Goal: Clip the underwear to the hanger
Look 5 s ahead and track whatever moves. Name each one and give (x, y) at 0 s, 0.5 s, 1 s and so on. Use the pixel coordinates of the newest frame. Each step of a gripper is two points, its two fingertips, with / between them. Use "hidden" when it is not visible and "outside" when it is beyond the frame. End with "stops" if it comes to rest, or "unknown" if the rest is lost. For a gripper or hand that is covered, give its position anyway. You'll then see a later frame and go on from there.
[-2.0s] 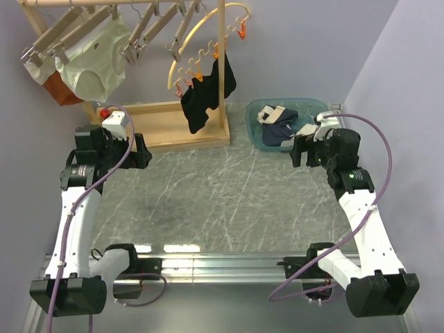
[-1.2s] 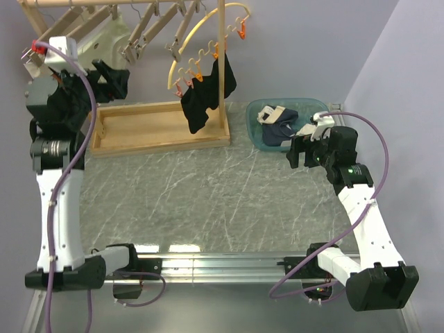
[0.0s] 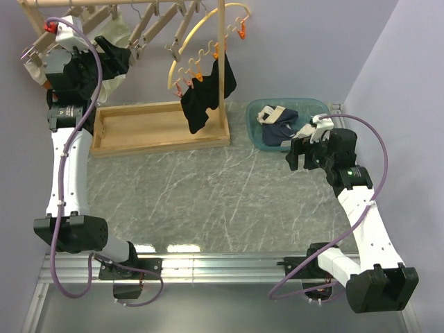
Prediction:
beige clip hanger: (141, 29) (141, 29) (141, 27) (135, 22) (123, 20) (126, 67) (141, 135) (169, 168) stops
robot's left gripper: (109, 54)/(129, 50) (117, 55)/(134, 50) (126, 49)/(131, 48) (116, 33)/(122, 32) (105, 27)/(111, 26) (95, 73)/(101, 71) (127, 148)/(131, 147) (150, 171)/(153, 168) (144, 179)/(153, 171) (127, 167)/(146, 158) (127, 156)/(148, 154)
robot's right gripper: (287, 157)/(309, 152) (287, 158)/(310, 153) (287, 158)/(310, 153) (287, 158)/(310, 153) (287, 158)/(310, 153) (288, 157)/(310, 153) (286, 158)/(309, 153) (286, 158)/(309, 153) (285, 159)/(307, 155) (294, 142)/(317, 139) (293, 115)/(311, 115)

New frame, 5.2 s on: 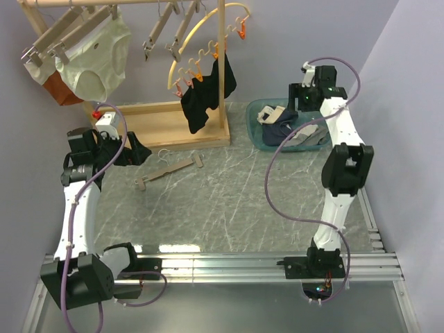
navy underwear with beige waistband: (277, 125) (277, 125) (280, 120) (284, 113) (287, 108) (278, 133) (278, 170) (267, 189) (250, 198) stops
robot's left gripper: (130, 150)/(150, 151) (135, 151)/(154, 151) (136, 153)/(154, 153) (136, 152)/(154, 153) (135, 147)/(153, 149) (144, 147)/(162, 152) (147, 147)/(164, 153) (156, 159)/(172, 163) (177, 179)/(191, 178) (197, 205)/(211, 203) (211, 208)/(222, 205)
robot's right gripper: (287, 110)/(304, 109) (275, 115)/(290, 112) (274, 118)/(288, 115) (283, 117)/(283, 117) (293, 72)/(293, 72) (286, 105)/(286, 105) (289, 142)/(289, 142) (239, 193)/(239, 193) (233, 172)/(243, 170) (263, 179)/(273, 175) (266, 183)/(266, 183)

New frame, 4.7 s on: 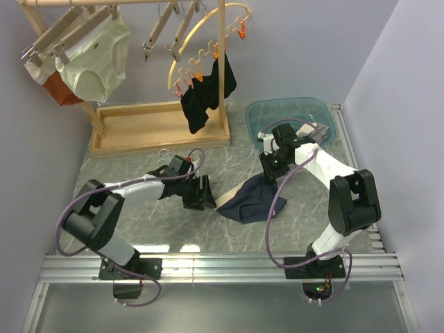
navy underwear with beige waistband: (250, 199) (252, 202) (237, 205) (234, 206) (234, 206) (234, 206) (234, 206) (238, 196) (231, 200) stops
robot's left gripper: (204, 208)/(216, 206) (217, 204)/(217, 204) (205, 189)/(205, 189) (201, 192)/(201, 192) stops
robot's right gripper: (266, 181)/(270, 180) (268, 186)/(268, 186) (250, 222)/(253, 212) (268, 179)/(275, 176) (260, 195)/(269, 198) (269, 187)/(277, 193) (258, 187)/(266, 194) (264, 175)/(264, 175) (248, 198)/(248, 198) (250, 202)/(258, 189) (252, 218)/(254, 202)

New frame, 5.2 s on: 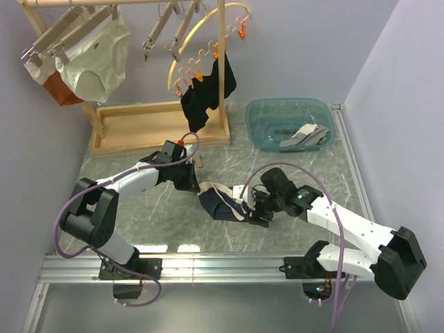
beige clip hanger: (169, 169) (169, 169) (169, 169) (169, 169) (169, 169) (169, 169) (169, 169) (169, 169) (183, 168) (204, 168) (222, 169)
navy underwear with beige waistband: (229, 203) (229, 203) (227, 187) (227, 196) (226, 223) (223, 221) stops
robot's left gripper: (200, 190)/(200, 190) (200, 190)/(200, 190) (191, 163)/(191, 163) (185, 179)/(185, 179) (191, 200)/(191, 200) (191, 194)/(191, 195) (173, 165)/(181, 174) (158, 166)/(164, 174) (162, 170)/(166, 177) (184, 172)/(186, 176) (215, 164)/(218, 174)
robot's right gripper: (249, 223)/(250, 207) (245, 220)/(245, 210) (257, 172)/(257, 172) (267, 184)/(267, 184) (260, 201)/(260, 201) (255, 192)/(255, 192) (251, 178)/(262, 168) (254, 176)/(265, 166) (257, 175)/(266, 164) (265, 172)/(274, 161) (277, 168)/(286, 158)

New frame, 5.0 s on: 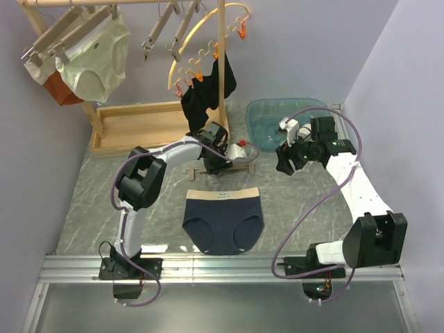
robot's left gripper: (215, 164)/(217, 174) (188, 135)/(198, 152) (162, 146)/(182, 156) (164, 149)/(183, 155) (165, 156)/(184, 159) (169, 163)/(186, 164) (171, 163)/(187, 165) (171, 163)/(187, 165) (171, 163)/(187, 165) (171, 162)/(187, 165) (167, 165)/(183, 166)
robot's right gripper: (277, 168)/(287, 158) (258, 166)/(267, 153) (230, 171)/(234, 152) (229, 172)/(231, 158) (229, 172)/(229, 166) (231, 171)/(231, 171) (223, 163)/(225, 149) (227, 166)/(229, 155) (229, 170)/(230, 159) (231, 172)/(232, 164) (233, 174)/(233, 169)

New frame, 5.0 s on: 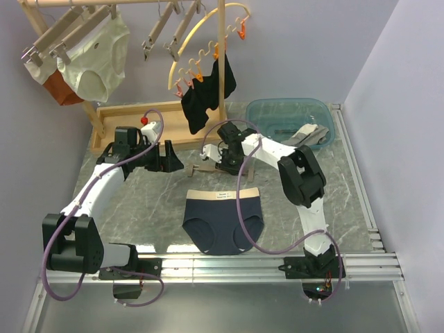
robot's left gripper: (167, 165)/(183, 166) (170, 165)/(184, 166) (173, 164)/(183, 164) (177, 174)/(185, 173) (181, 175)/(186, 174) (185, 176)/(187, 176) (185, 176)/(188, 176) (185, 177)/(187, 177) (185, 177)/(187, 177) (184, 178)/(187, 178) (186, 179)/(190, 180)

